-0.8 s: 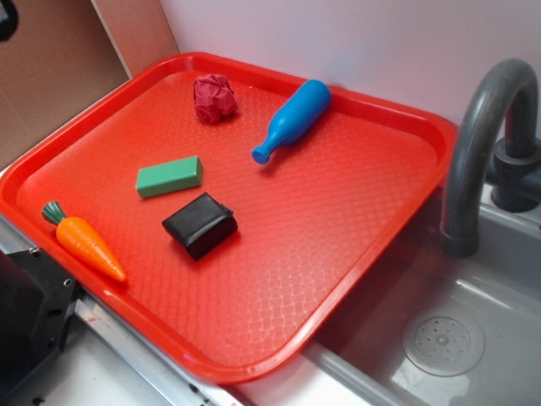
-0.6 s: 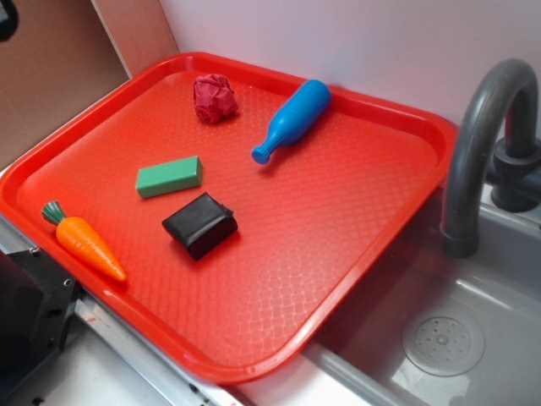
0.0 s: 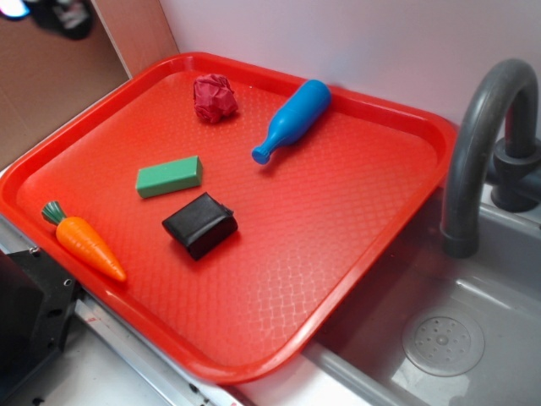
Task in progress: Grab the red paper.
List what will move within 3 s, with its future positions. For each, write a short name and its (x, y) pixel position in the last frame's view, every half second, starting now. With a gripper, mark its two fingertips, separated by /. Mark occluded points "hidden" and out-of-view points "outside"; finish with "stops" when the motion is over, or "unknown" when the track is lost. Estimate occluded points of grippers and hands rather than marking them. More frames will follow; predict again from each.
crumpled red paper: (215, 98) (215, 98) (215, 98) (215, 98) (209, 88) (194, 63) (178, 37)
robot's right gripper: (17, 19)/(69, 31) (105, 34)/(153, 39) (151, 68)/(195, 70) (171, 76)/(213, 77) (181, 92)/(222, 96) (190, 99)/(220, 103) (173, 75)/(204, 81)

